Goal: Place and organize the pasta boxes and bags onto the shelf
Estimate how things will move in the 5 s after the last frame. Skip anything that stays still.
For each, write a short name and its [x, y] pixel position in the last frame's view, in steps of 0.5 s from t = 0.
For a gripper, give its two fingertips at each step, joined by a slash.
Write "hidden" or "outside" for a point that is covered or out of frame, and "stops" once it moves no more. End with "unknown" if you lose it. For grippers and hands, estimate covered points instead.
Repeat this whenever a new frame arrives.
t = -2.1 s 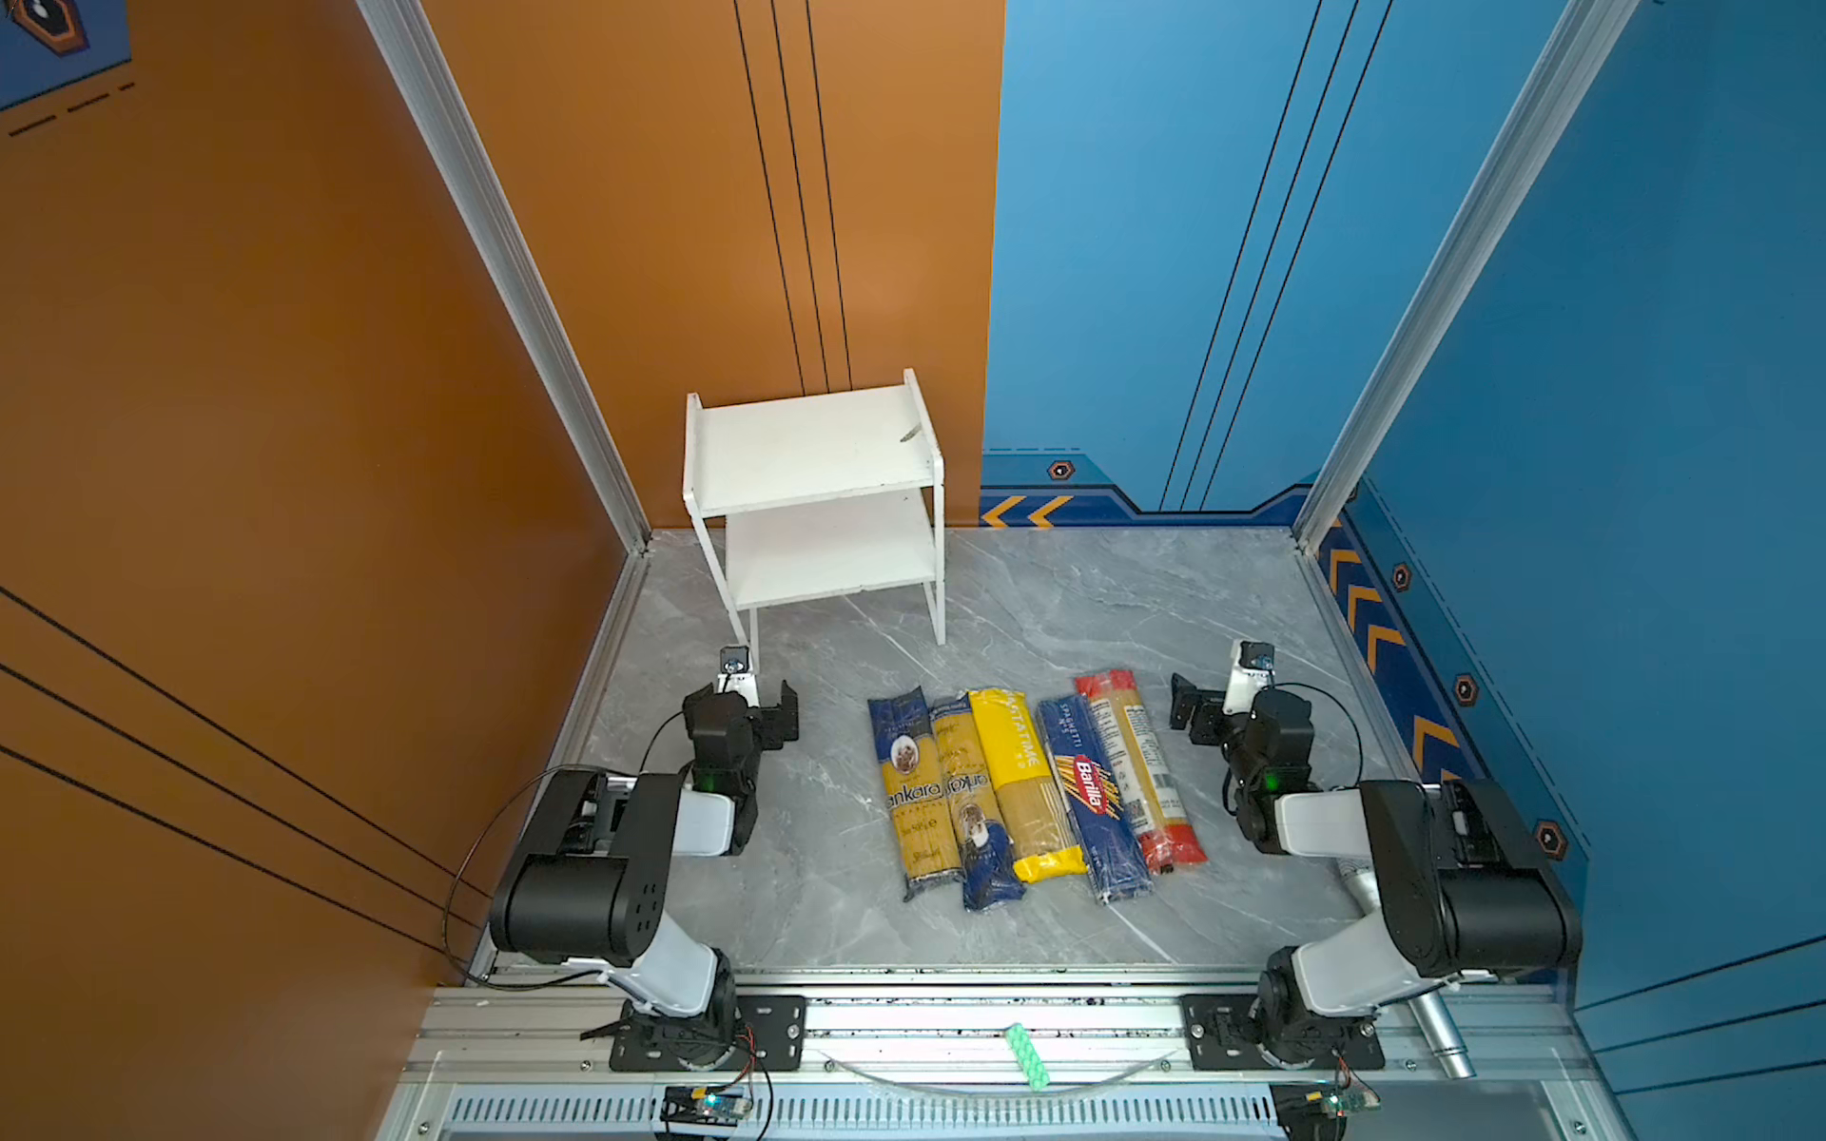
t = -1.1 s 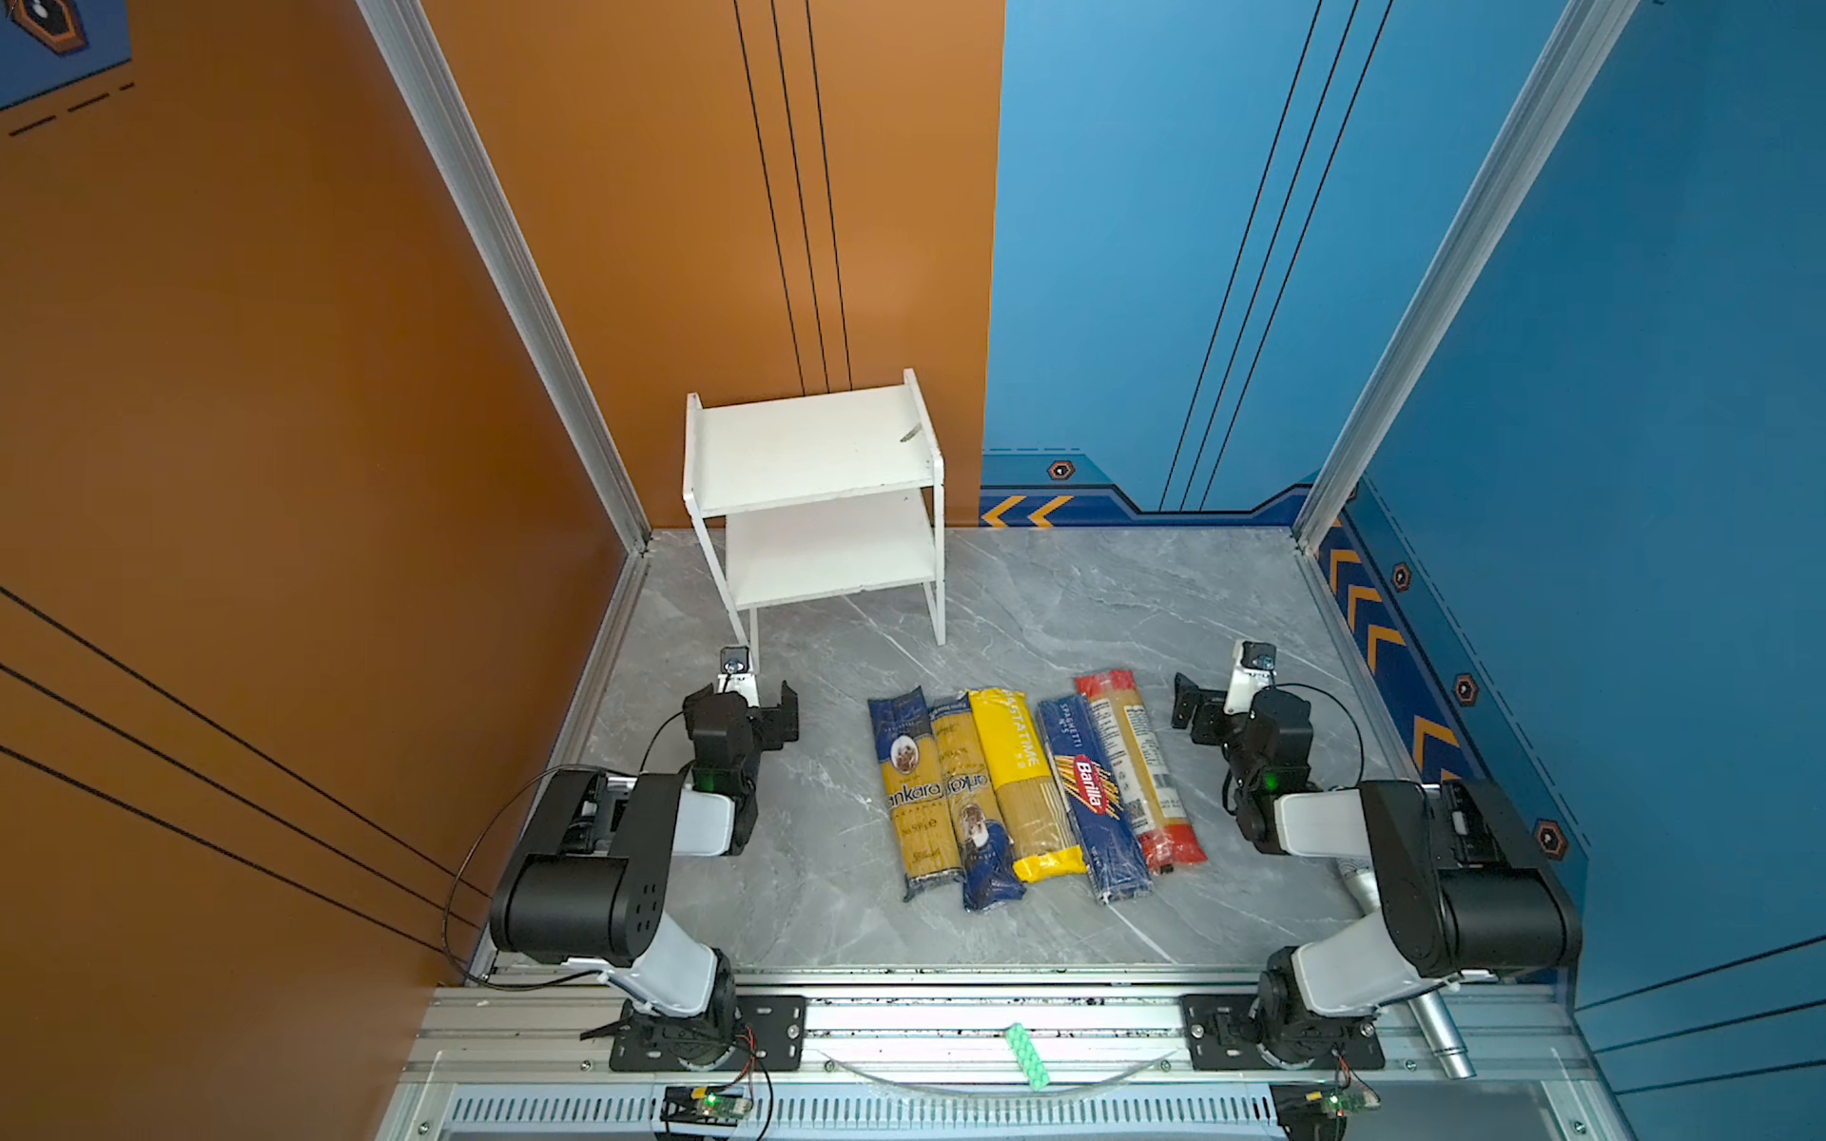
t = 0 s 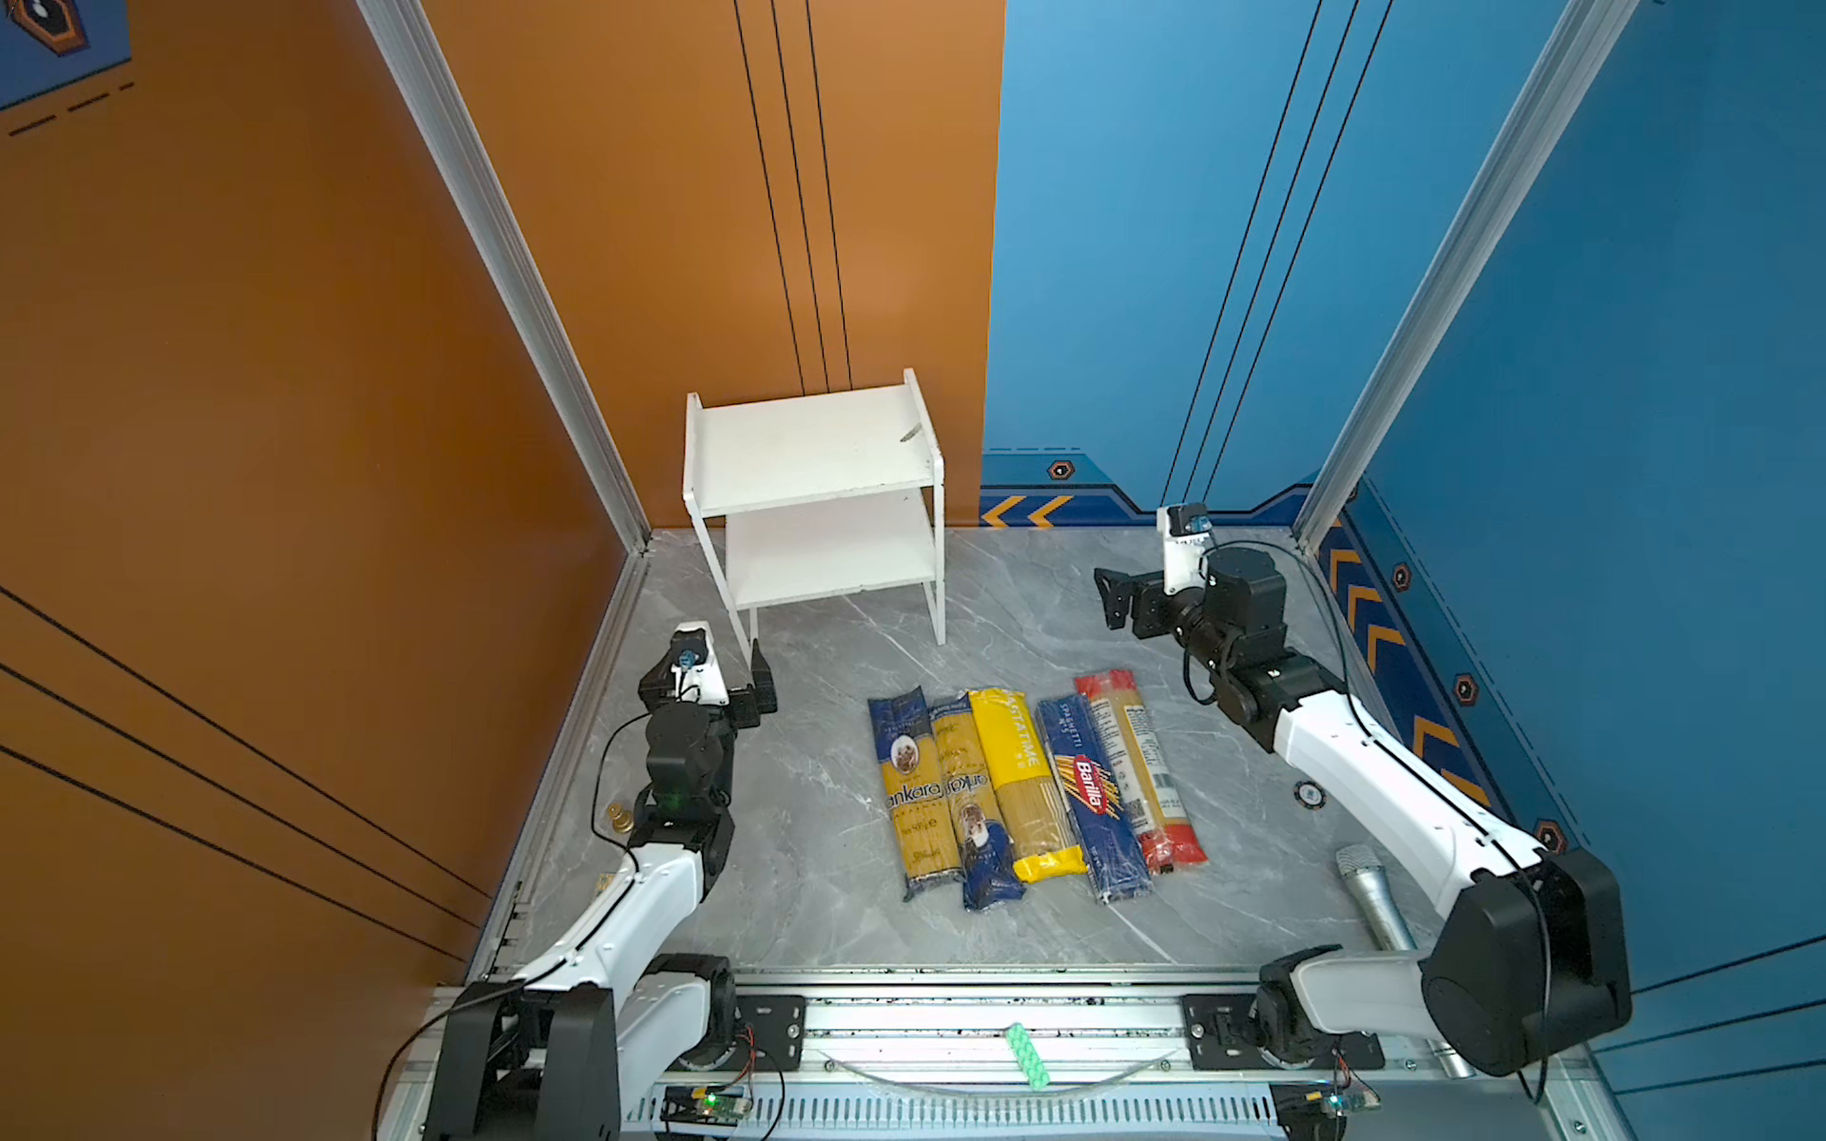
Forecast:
white two-tier shelf: [819, 502] [819, 502] [819, 502] [819, 502] [819, 502] [819, 502] [819, 502] [822, 502] [842, 493] [859, 488] [859, 488]
robot's left gripper: [676, 651]/[755, 644] [658, 620]/[740, 612] [664, 588]/[744, 583] [669, 568]/[740, 564] [680, 568]/[730, 564] [709, 557]/[716, 557] [709, 556]/[717, 556] [715, 555]/[722, 554] [740, 548]/[748, 547] [765, 543]/[772, 543] [765, 543]/[772, 543]
robot's right gripper: [1100, 573]/[1171, 560] [990, 583]/[1053, 555] [930, 555]/[994, 528] [923, 546]/[988, 523] [918, 545]/[982, 522] [920, 535]/[983, 514] [925, 535]/[976, 520] [935, 530]/[969, 521] [961, 537]/[993, 530] [989, 509]/[1041, 500] [961, 511]/[1014, 498]

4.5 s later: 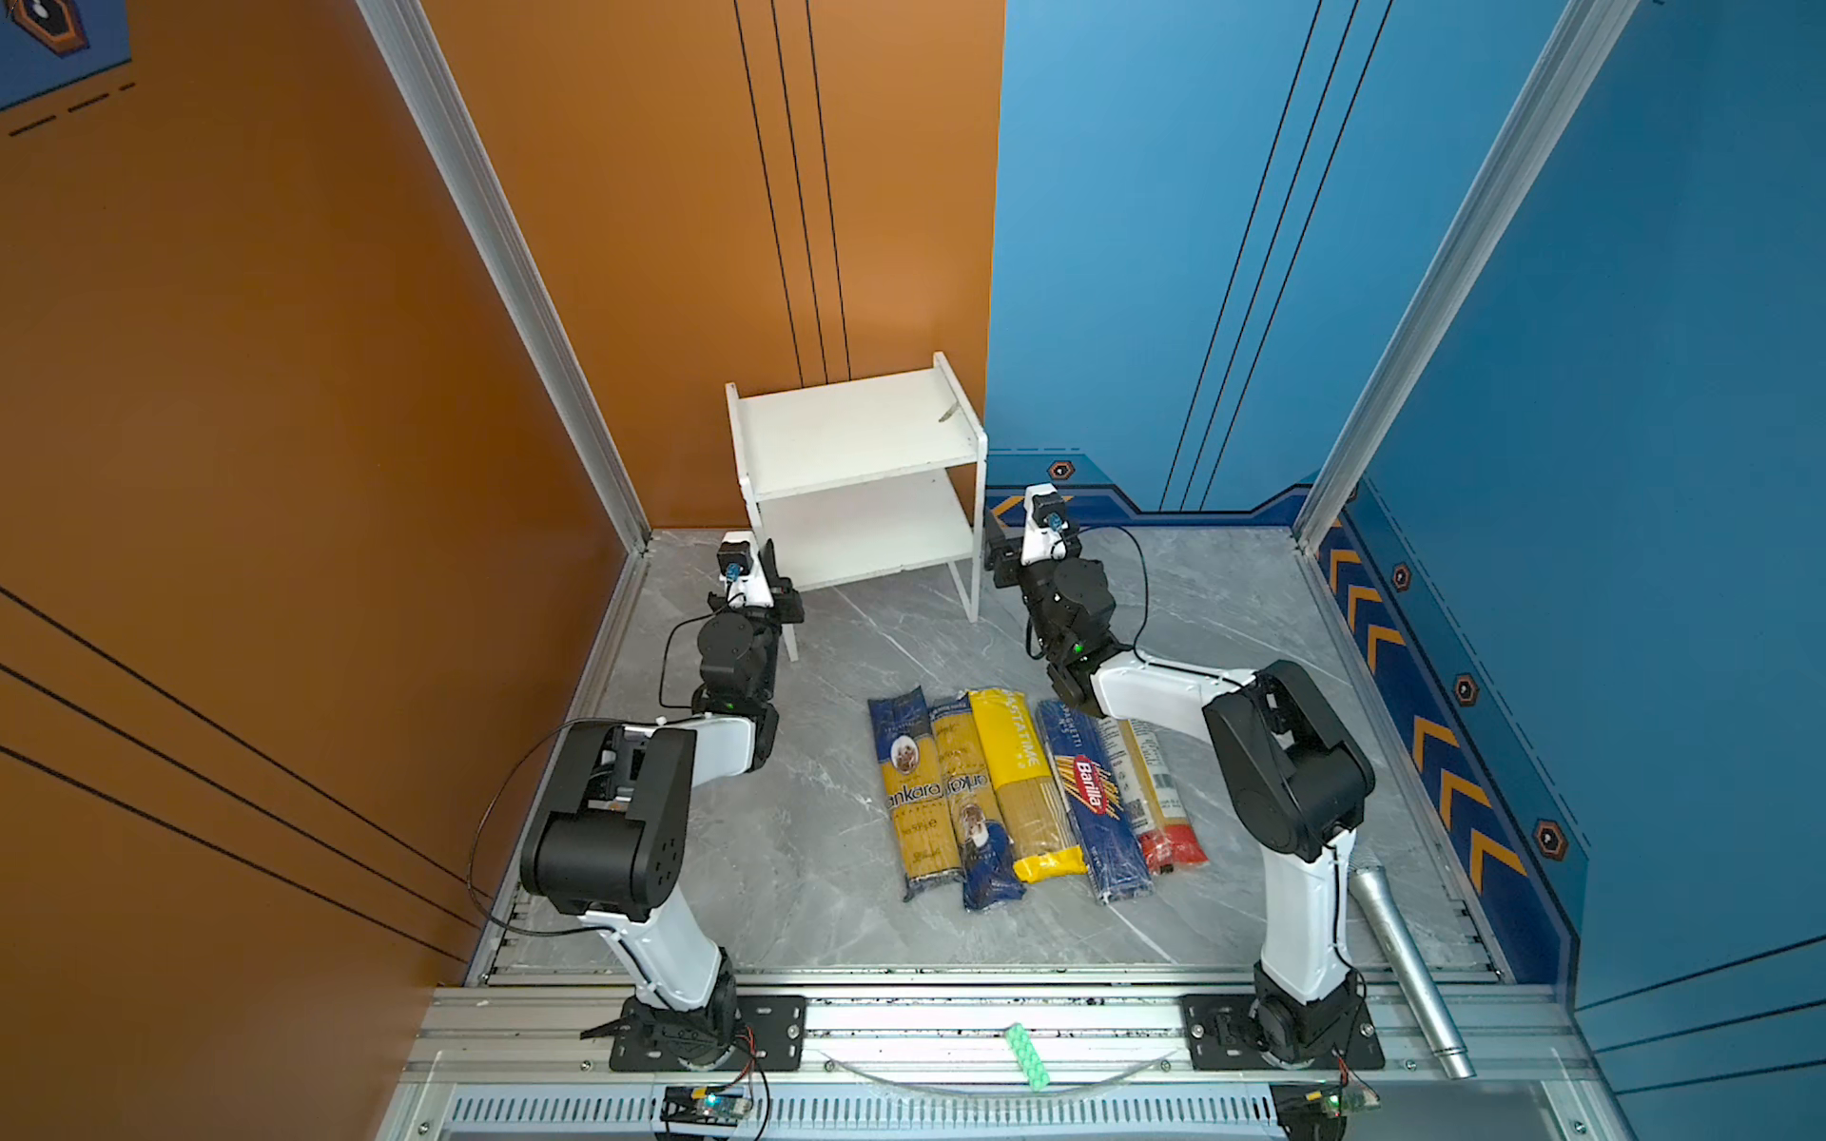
white two-tier shelf: [859, 488] [859, 488] [859, 488] [862, 488] [864, 488] [913, 493] [990, 499] [1007, 504] stops
robot's left gripper: [765, 543]/[772, 543] [765, 543]/[772, 543] [765, 543]/[772, 543] [765, 543]/[772, 543] [767, 543]/[774, 543] [814, 544]/[821, 544] [880, 545]/[888, 546] [898, 550]/[905, 551] [905, 553]/[913, 554] [904, 574]/[950, 583] [896, 582]/[964, 598]
robot's right gripper: [989, 509]/[1041, 500] [961, 511]/[1014, 498] [963, 508]/[997, 500] [973, 505]/[985, 503] [978, 508]/[984, 507] [1026, 518]/[1032, 517] [1096, 541]/[1102, 541] [1116, 554]/[1123, 554] [1122, 546]/[1128, 545] [1121, 545]/[1128, 545] [1104, 556]/[1143, 553]

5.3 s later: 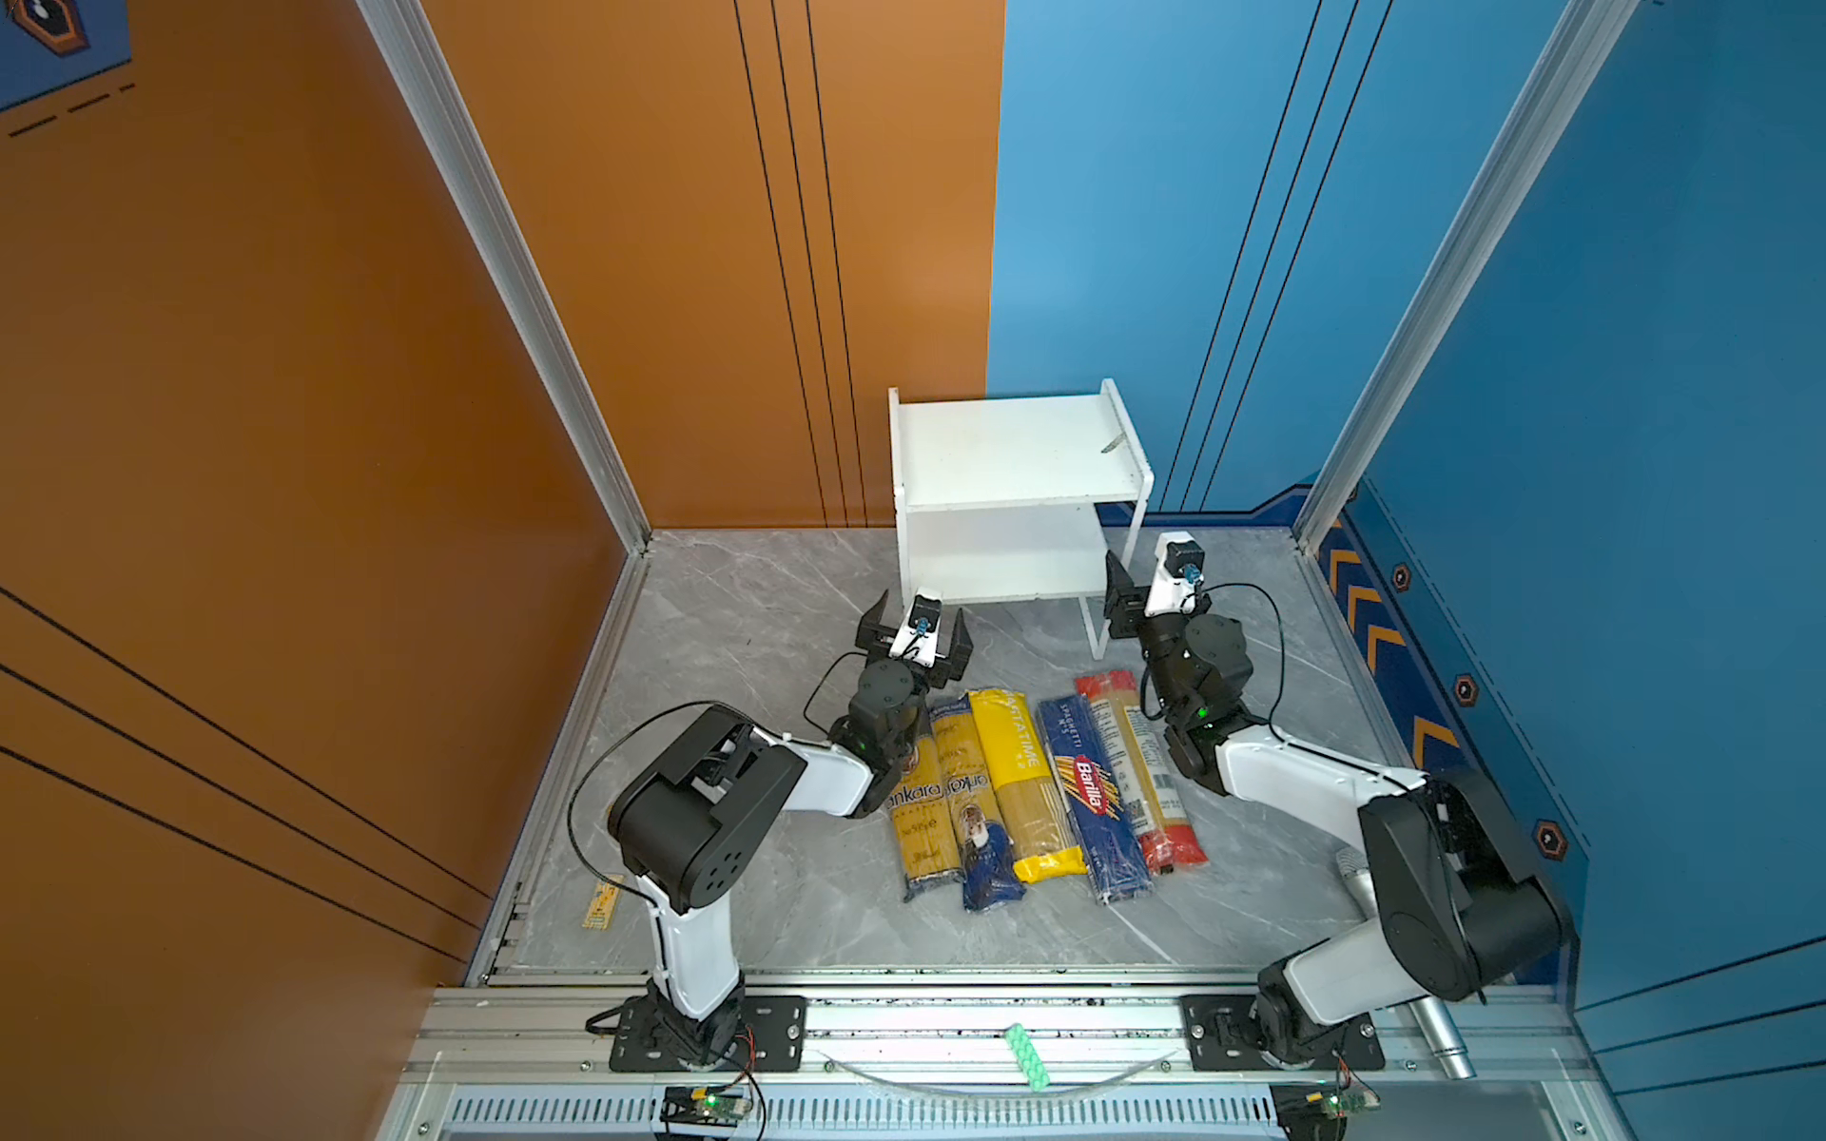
yellow and navy spaghetti bag: [916, 793] [916, 793] [916, 793] [916, 793] [916, 793] [916, 793] [909, 789] [892, 781] stops
robot's left gripper: [891, 593]/[960, 612] [877, 604]/[948, 622] [853, 645]/[926, 662] [845, 735]/[917, 741] [863, 791]/[935, 794] [878, 827]/[949, 827] [883, 840]/[955, 835] [824, 825]/[896, 813] [839, 835]/[911, 834] [835, 853]/[906, 853] [839, 850]/[904, 852]
robot's right gripper: [1113, 554]/[1158, 550] [1126, 601]/[1181, 592] [1121, 676]/[1176, 661] [1117, 699]/[1172, 684] [1102, 710]/[1156, 694] [1091, 725]/[1144, 707] [1092, 738]/[1145, 720] [1092, 746]/[1144, 729] [1088, 746]/[1141, 730] stops

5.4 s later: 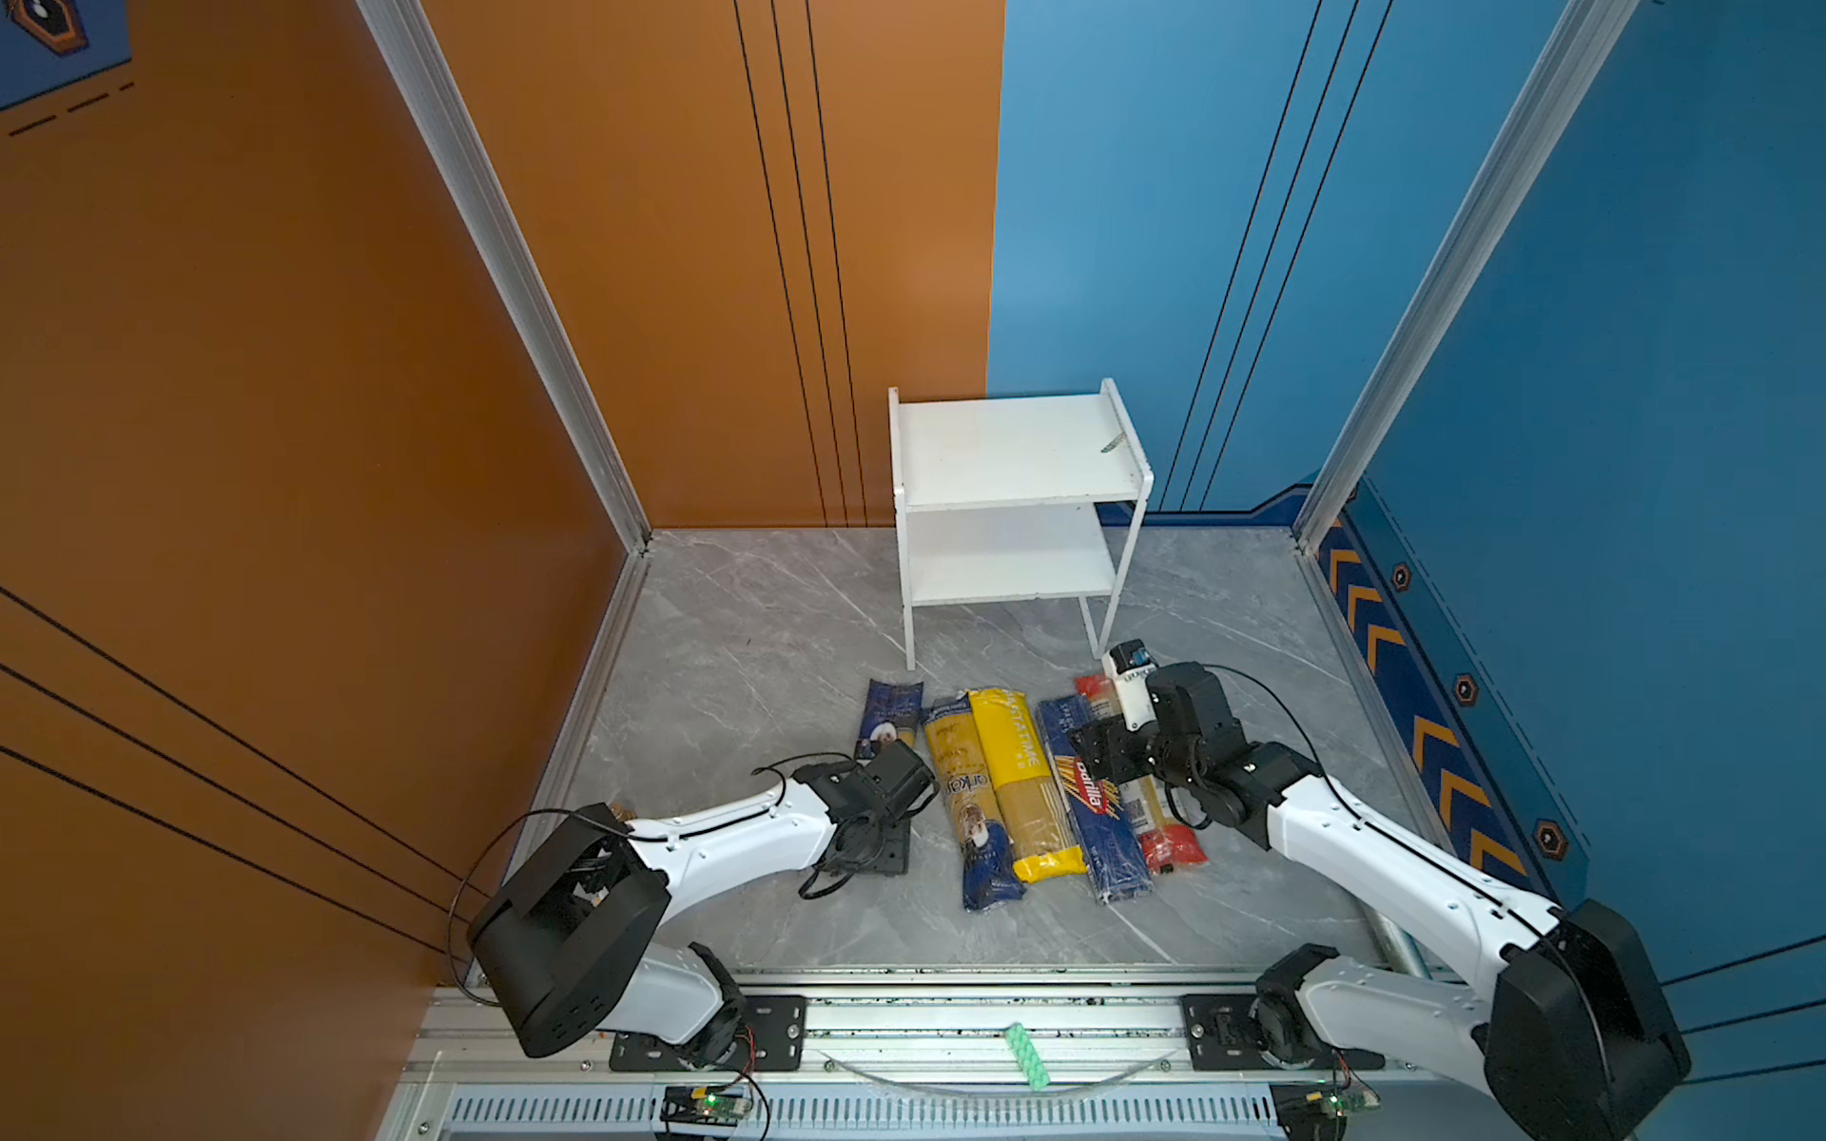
yellow and navy spaghetti bag: [879, 776] [879, 775] [879, 773] [862, 768] [855, 750] [855, 725] [849, 704] [845, 666] [833, 610] [830, 549] [841, 487]
robot's left gripper: [846, 850]/[895, 853] [854, 849]/[887, 850] [854, 848]/[886, 849] [843, 833]/[874, 830] [843, 824]/[875, 821] [849, 796]/[881, 792] [843, 771]/[875, 767] [831, 741]/[863, 737] [820, 691]/[853, 687] [811, 635]/[846, 632] [824, 586]/[859, 582]

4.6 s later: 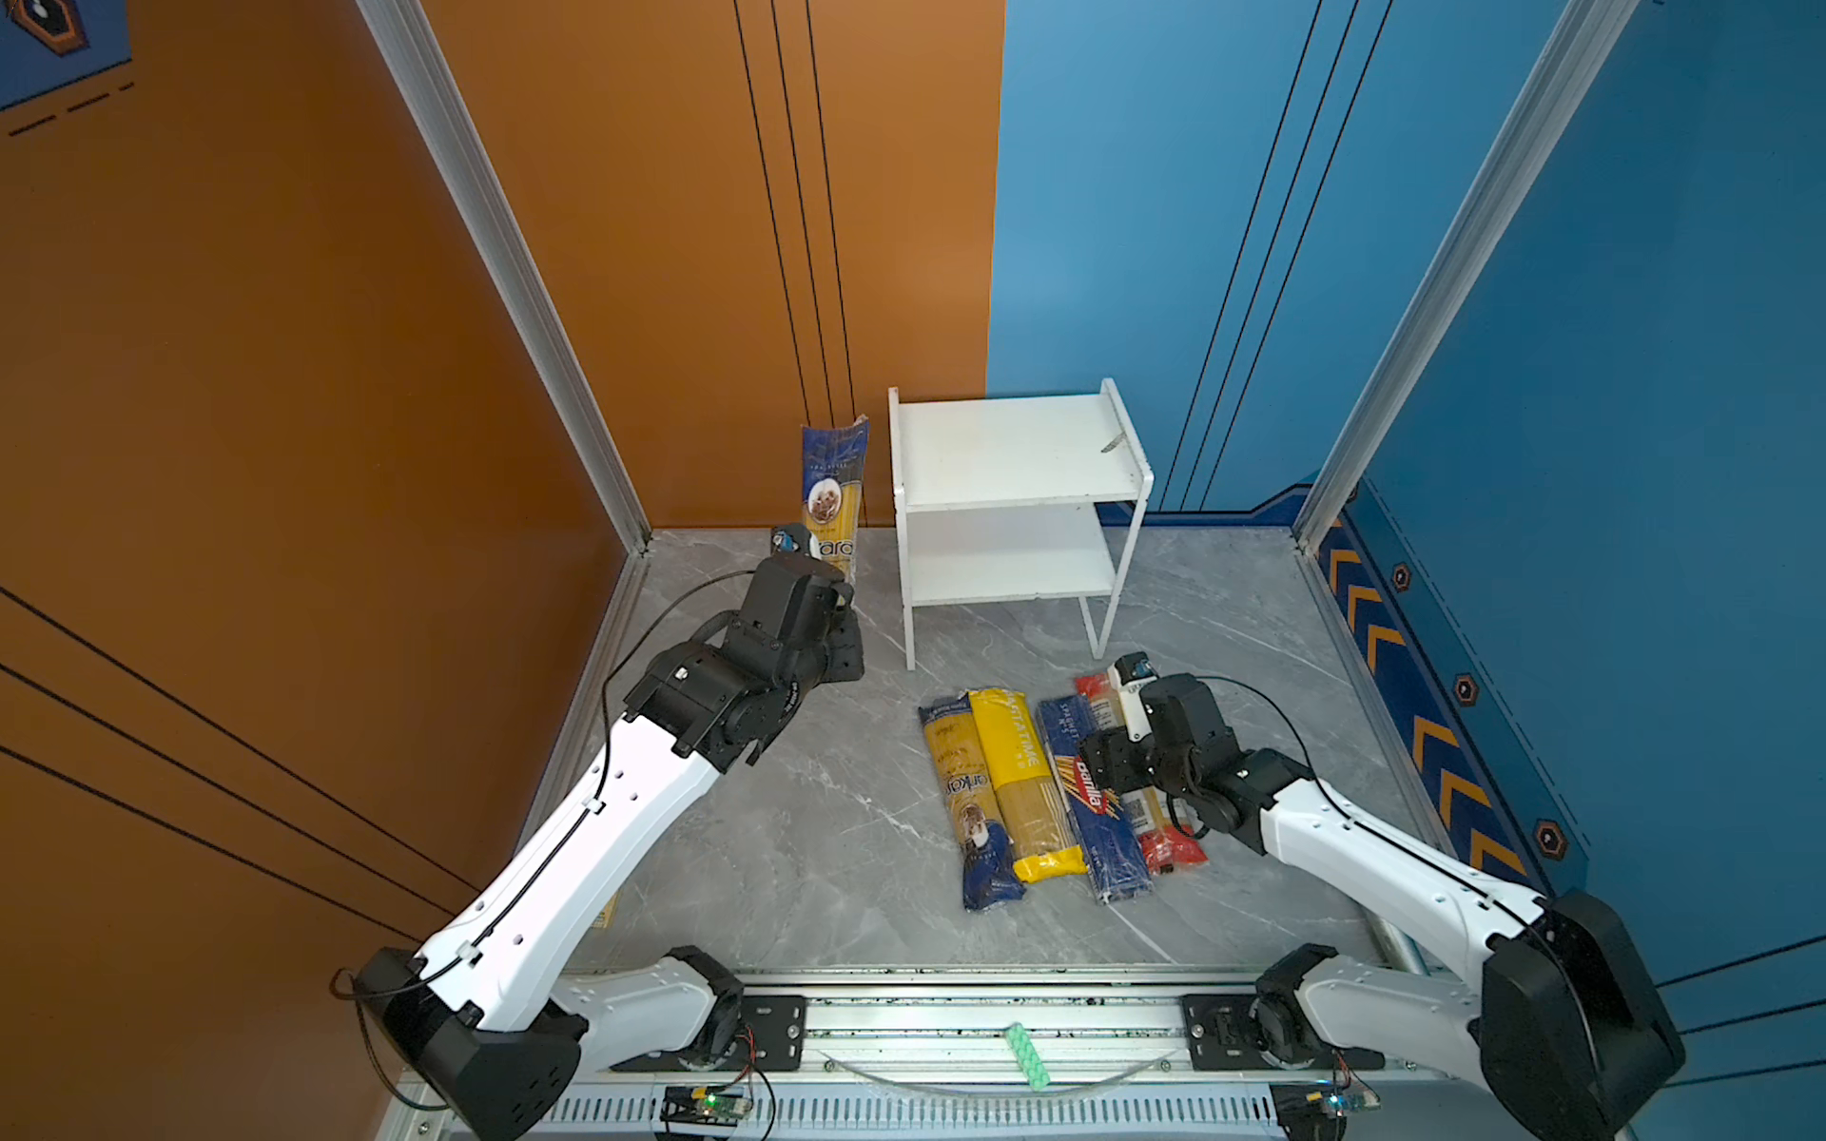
yellow and navy spaghetti bag: [830, 536] [844, 475] [888, 419] [924, 386] [944, 389] [962, 394] [962, 399] [962, 405] [962, 405] [962, 405] [964, 430]
robot's left gripper: [813, 625]/[848, 622] [830, 572]/[865, 568] [877, 517]/[912, 516] [920, 482]/[955, 480] [940, 479]/[974, 478] stops

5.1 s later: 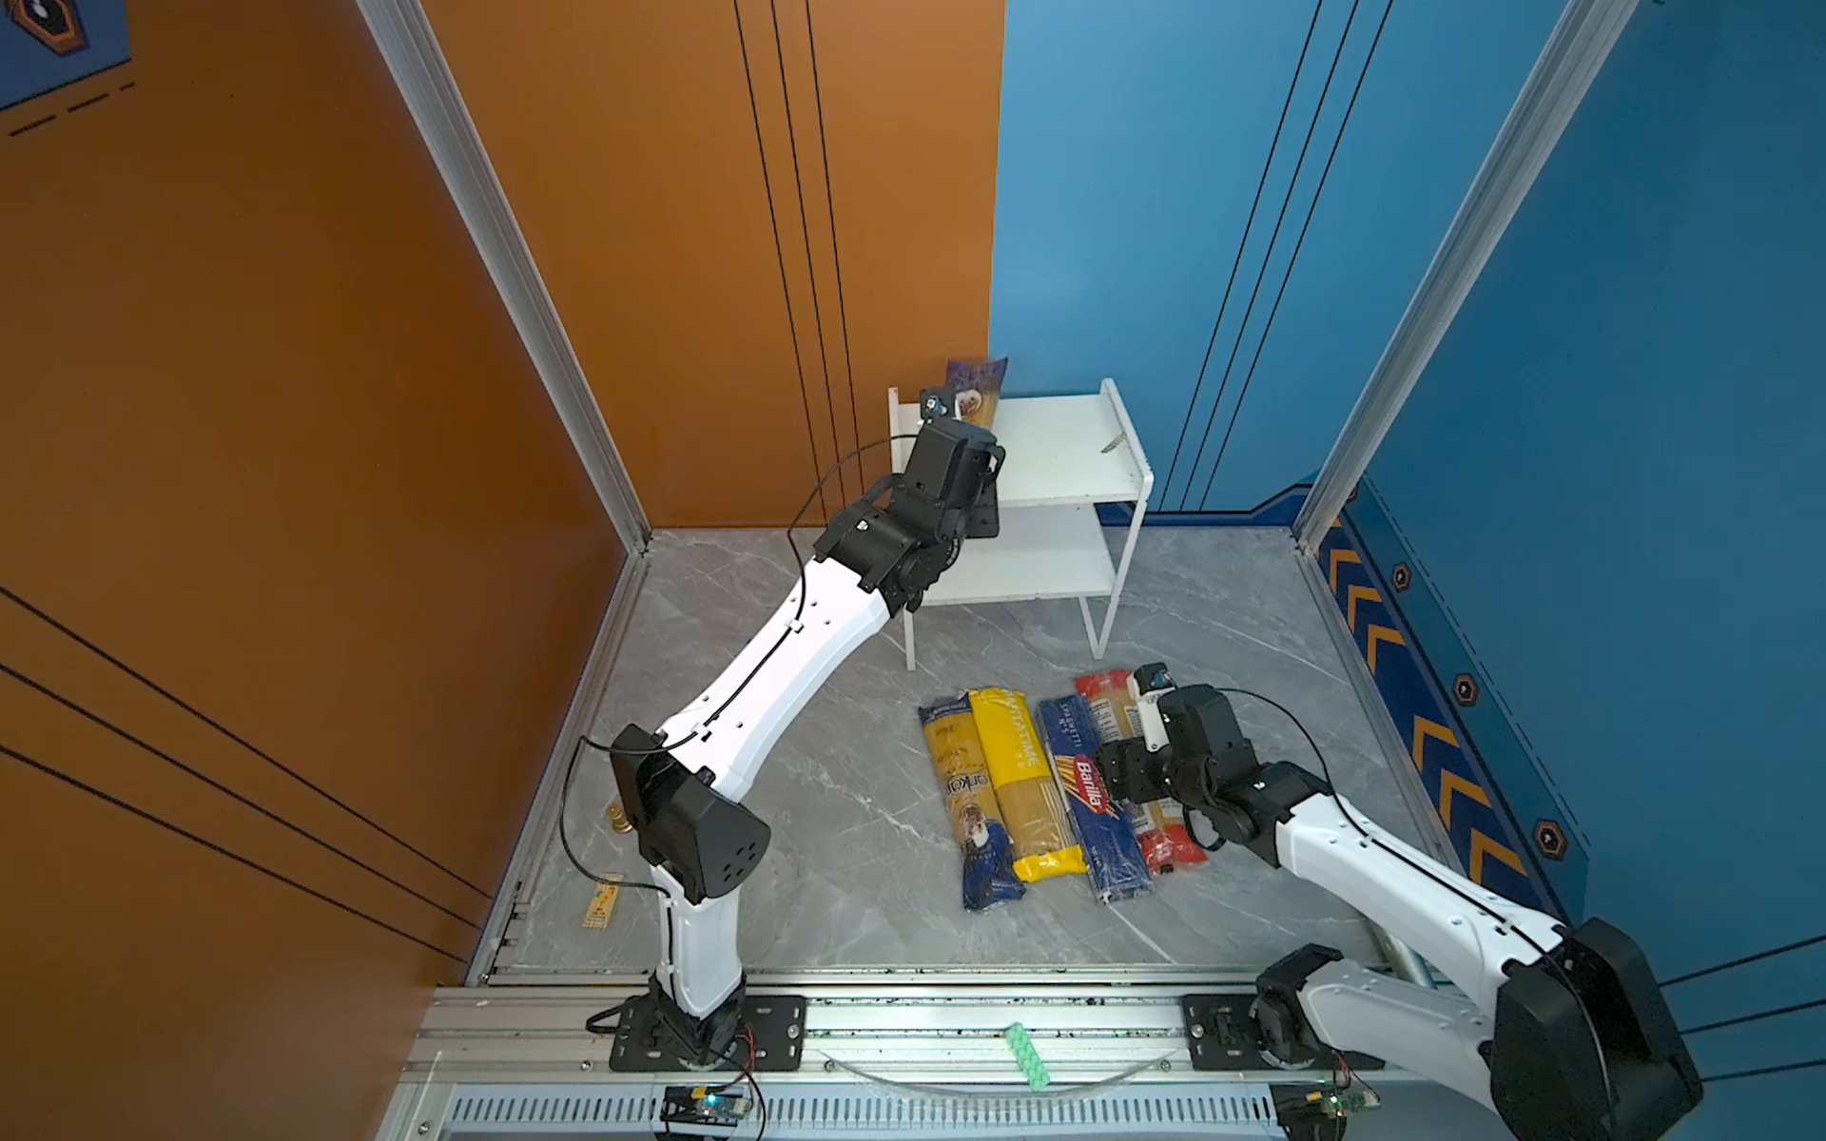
robot's left gripper: [942, 484]/[981, 482] [940, 477]/[980, 474] [942, 478]/[983, 475] [939, 479]/[993, 474] [929, 480]/[997, 475] [902, 473]/[984, 468] [839, 513]/[928, 506] [805, 604]/[887, 592] [792, 677]/[867, 659] [788, 707]/[860, 686] [787, 713]/[859, 691]
robot's right gripper: [1097, 757]/[1155, 744] [1097, 757]/[1155, 745] [1097, 757]/[1154, 745] [1096, 758]/[1154, 746] [1094, 760]/[1152, 747] [1090, 747]/[1148, 734] [1067, 747]/[1126, 729] [1014, 803]/[1070, 771] [977, 849]/[1031, 811] [955, 858]/[1009, 822] [947, 854]/[1000, 821]

